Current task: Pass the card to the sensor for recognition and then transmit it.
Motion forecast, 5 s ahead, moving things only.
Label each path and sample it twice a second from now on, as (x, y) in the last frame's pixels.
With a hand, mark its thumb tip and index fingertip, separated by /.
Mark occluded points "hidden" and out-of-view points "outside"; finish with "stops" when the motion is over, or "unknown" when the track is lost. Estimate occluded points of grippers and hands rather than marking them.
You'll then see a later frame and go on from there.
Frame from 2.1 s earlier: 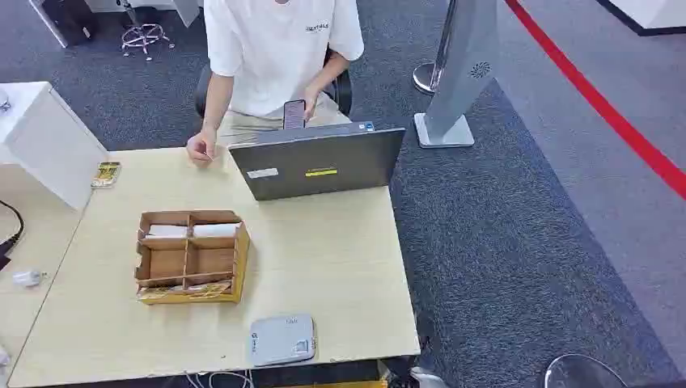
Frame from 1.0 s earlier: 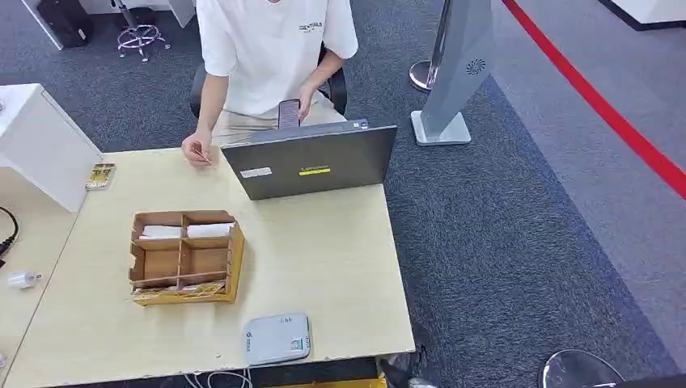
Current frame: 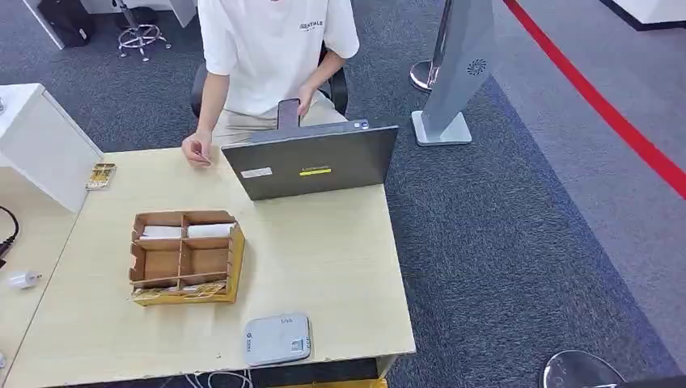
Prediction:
white ID card: (203, 159) (213, 165) (215, 163) (214, 162) (213, 161) (213, 162) (213, 163) (212, 166) (210, 152) (176, 152) (78, 162)
human hand on the left: (206, 158)/(203, 162) (202, 160)/(196, 166) (203, 159)/(199, 164) (204, 158)/(200, 163) (203, 157)/(199, 163) (203, 156)/(199, 161) (204, 155)/(199, 161) (206, 155)/(200, 162) (200, 152)/(204, 160) (177, 150)/(174, 159) (92, 154)/(87, 162)

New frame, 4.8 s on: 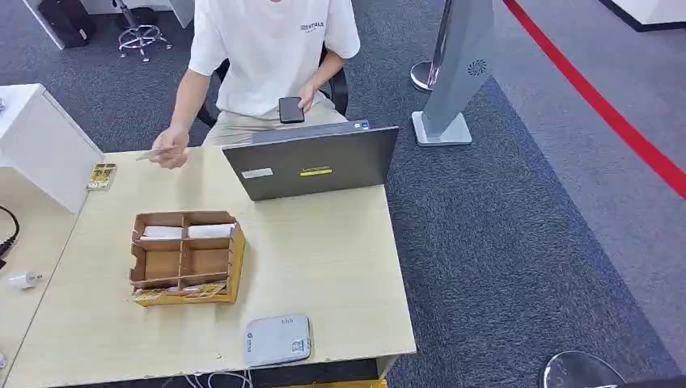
white ID card: (153, 153) (45, 160) (44, 141) (43, 122) (46, 107) (45, 97) (99, 122) (164, 161) (241, 217) (278, 255) (267, 277)
robot hand: outside outside outside (43, 120)/(3, 39) (40, 111)/(19, 67) (37, 102)/(33, 89) (92, 127)/(90, 115) (165, 164)/(161, 153) (246, 220)/(246, 210) (284, 259)/(287, 249) (273, 280)/(277, 271)
human hand on the left: (162, 150)/(153, 159) (59, 150)/(54, 158) (50, 133)/(41, 139) (42, 116)/(28, 121) (43, 103)/(28, 104) (67, 84)/(54, 87) (168, 35)/(158, 37) (246, 2)/(236, 0) stops

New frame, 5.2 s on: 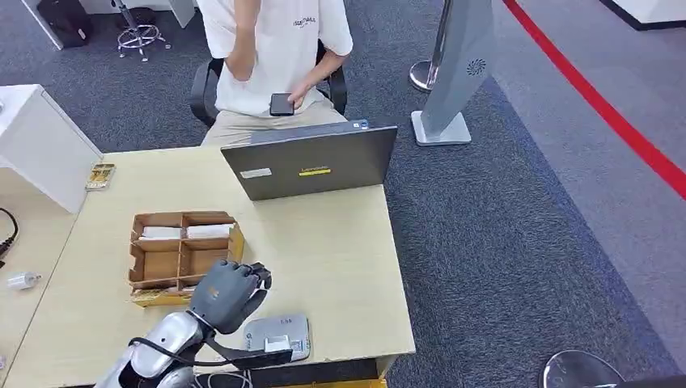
white ID card: (258, 287) (260, 302) (269, 313) (266, 305) (259, 293) (235, 267) (148, 187) (87, 138) (76, 138) (112, 148) (200, 169)
robot hand: (263, 289)/(267, 281) (265, 305)/(270, 296) (274, 316)/(278, 307) (270, 309)/(274, 299) (262, 297)/(266, 288) (238, 272)/(241, 263) (148, 196)/(146, 183) (86, 150)/(81, 134) (75, 149)/(74, 134) (100, 161)/(100, 132) (155, 188)/(150, 123)
human hand on the left: (252, 2)/(242, 0) (248, 2)/(239, 0) (246, 2)/(236, 0) (247, 2)/(237, 0) (249, 2)/(240, 0) (236, 17)/(222, 12) (159, 89)/(127, 71) (114, 136)/(70, 115) (119, 141)/(73, 132) (147, 144)/(113, 145) (206, 154)/(198, 163)

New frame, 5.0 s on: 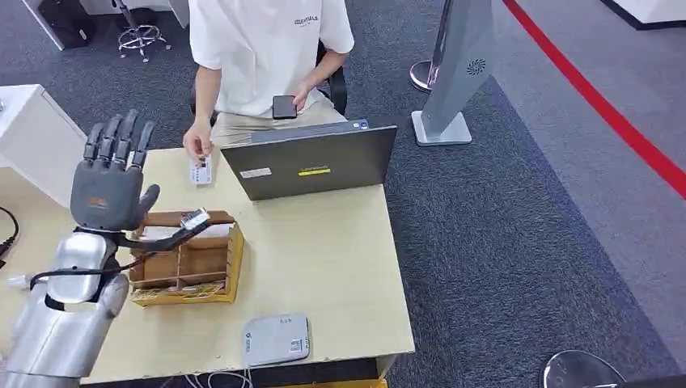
robot hand: (155, 188)/(150, 123) (235, 226)/(250, 181) (250, 258)/(262, 205) (241, 288)/(253, 234) (243, 301)/(254, 245) (235, 304)/(243, 248) (227, 307)/(232, 251) (219, 310)/(221, 254) (215, 307)/(217, 250) (213, 306)/(213, 249) (205, 302)/(204, 244)
human hand on the left: (206, 154)/(198, 163) (199, 153)/(192, 164) (215, 162)/(203, 169) stops

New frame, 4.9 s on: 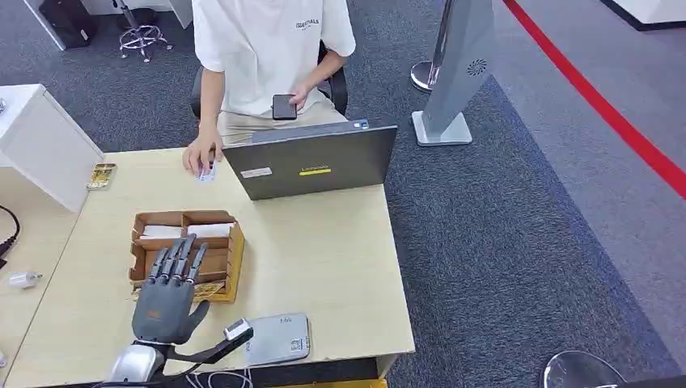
cardboard organizer box: (188, 257) (188, 257) (188, 257) (188, 257) (188, 253) (188, 252) (188, 249) (192, 242) stops
yellow printed card: hidden hidden hidden hidden (193, 286) (194, 286) (193, 273) (162, 196) (101, 76) (87, 58) (95, 74)
robot hand: (206, 302)/(205, 244) (203, 299)/(199, 241) (203, 300)/(198, 243) (202, 299)/(198, 244) (197, 293)/(195, 268) (196, 290)/(195, 278) (195, 278)/(194, 267) (163, 200)/(161, 188) (91, 83)/(88, 69) (74, 68)/(62, 39) (89, 95)/(46, 6)
human hand on the left: (219, 160)/(207, 169) (219, 160)/(206, 169) (218, 160)/(205, 169) (217, 161)/(204, 166) (217, 160)/(206, 166) (218, 160)/(206, 166) (217, 160)/(205, 166) (202, 146)/(182, 150) (148, 102)/(107, 68) (134, 69)/(84, 53) (108, 64)/(94, 73)

